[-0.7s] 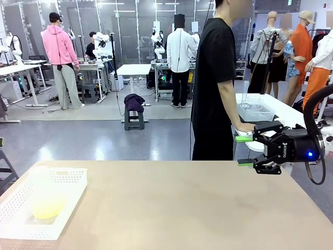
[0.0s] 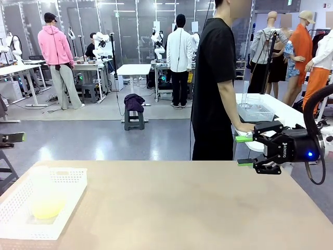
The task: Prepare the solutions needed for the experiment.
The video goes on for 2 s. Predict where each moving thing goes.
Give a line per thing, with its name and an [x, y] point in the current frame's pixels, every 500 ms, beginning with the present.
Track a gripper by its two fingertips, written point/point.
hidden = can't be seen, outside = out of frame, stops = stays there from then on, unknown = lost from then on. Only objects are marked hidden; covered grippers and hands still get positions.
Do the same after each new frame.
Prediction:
robot's left gripper: outside/[25, 136] [39, 123]/[55, 150] [78, 132]/[85, 158] [81, 131]/[90, 158] [81, 131]/[90, 158]

